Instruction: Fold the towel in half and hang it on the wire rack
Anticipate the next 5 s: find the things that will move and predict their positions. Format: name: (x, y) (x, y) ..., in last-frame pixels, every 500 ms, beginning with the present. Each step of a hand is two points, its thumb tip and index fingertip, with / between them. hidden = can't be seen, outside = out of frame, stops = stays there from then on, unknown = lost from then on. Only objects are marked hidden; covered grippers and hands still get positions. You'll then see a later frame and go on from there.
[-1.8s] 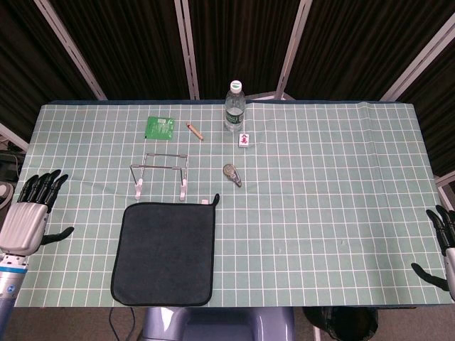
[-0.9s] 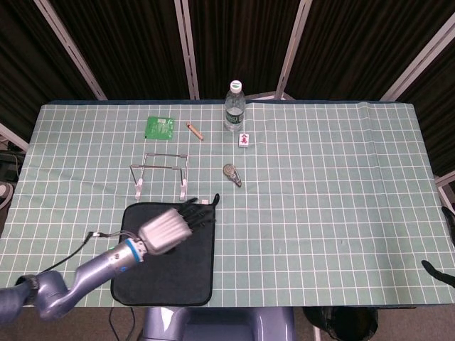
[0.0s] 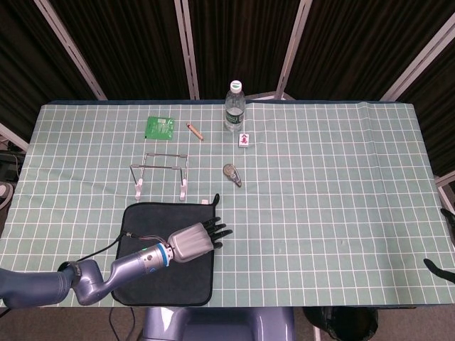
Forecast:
blue and dark gray towel: (165, 254) (165, 254) (165, 254) (165, 254) (164, 254) (164, 254) (160, 253) (153, 251) (148, 251) (143, 252) (139, 253)
left robot hand: (206, 249)/(222, 245) (207, 248)/(223, 245) (208, 247)/(223, 245) (207, 247)/(220, 245) (207, 247)/(214, 245) (206, 246)/(211, 245) (194, 242)/(200, 241) (169, 239)/(174, 236) (146, 242)/(151, 238) (128, 246)/(135, 239) (113, 255)/(128, 239)
right robot hand: (424, 260)/(441, 210) (424, 260)/(443, 208) (424, 260)/(445, 207) (424, 261)/(445, 207) (424, 261)/(444, 207) (423, 262)/(443, 207) (421, 263)/(441, 208) (418, 264)/(437, 210) (416, 266)/(434, 211) (414, 266)/(431, 212) (413, 267)/(429, 212)

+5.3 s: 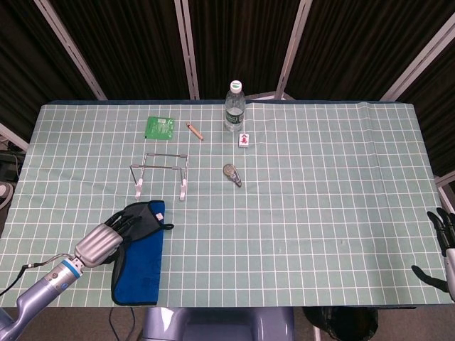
left robot hand: (107, 261)/(128, 239) (104, 261)/(128, 238) (103, 258)/(125, 226) (121, 244)/(138, 213) (158, 226)/(165, 216) (164, 223)/(170, 214) (162, 220)/(167, 216) (147, 215)/(153, 211) (125, 218)/(134, 205) (109, 227)/(131, 188) (127, 226)/(143, 191)
right robot hand: (412, 267)/(428, 212) (412, 267)/(428, 212) (412, 267)/(424, 217) (412, 268)/(421, 221) (413, 267)/(426, 217) (415, 266)/(427, 216) (415, 266)/(428, 215) (413, 267)/(425, 216) (411, 268)/(422, 217) stops

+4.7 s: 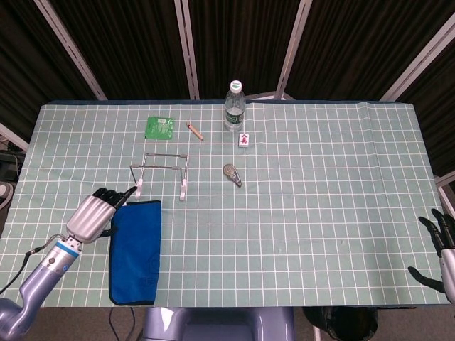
blue and dark gray towel: (135, 253) (135, 253) (135, 253) (135, 253) (135, 253) (135, 253) (136, 253) (136, 252) (154, 229) (197, 182) (178, 151)
left robot hand: (117, 229)/(136, 188) (134, 223)/(148, 194) (143, 217)/(152, 197) (145, 215)/(153, 200) (146, 215)/(151, 202) (146, 214)/(149, 203) (146, 214)/(150, 204) (146, 212)/(149, 203) (155, 201)/(161, 193) (178, 161)/(186, 154) (160, 131)/(165, 121)

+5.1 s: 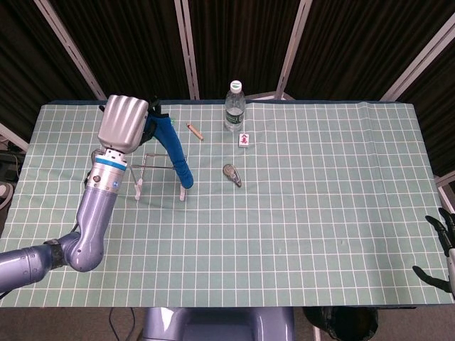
blue and dark gray towel: (171, 146) (158, 160) (152, 167) (155, 171) (154, 169) (119, 158) (141, 146) (150, 156) (158, 163) (160, 170) (156, 173)
left robot hand: (154, 126)/(158, 115) (130, 151)/(134, 141) (116, 164)/(117, 154) (120, 171)/(122, 161) (118, 163)/(121, 152) (104, 139)/(107, 129) (117, 129)/(121, 117) (128, 136)/(132, 124) (140, 149)/(144, 139) (145, 168)/(154, 163) (144, 184)/(152, 180)

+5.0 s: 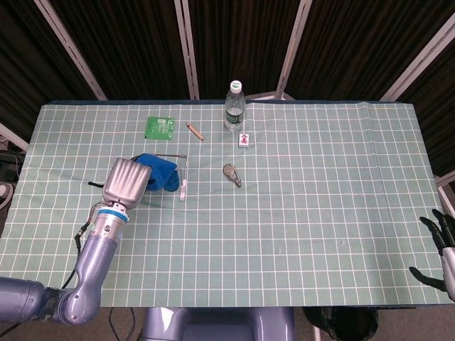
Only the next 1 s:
left robot hand: (144, 184)/(152, 180) (133, 199)/(150, 163) (114, 204)/(124, 151)

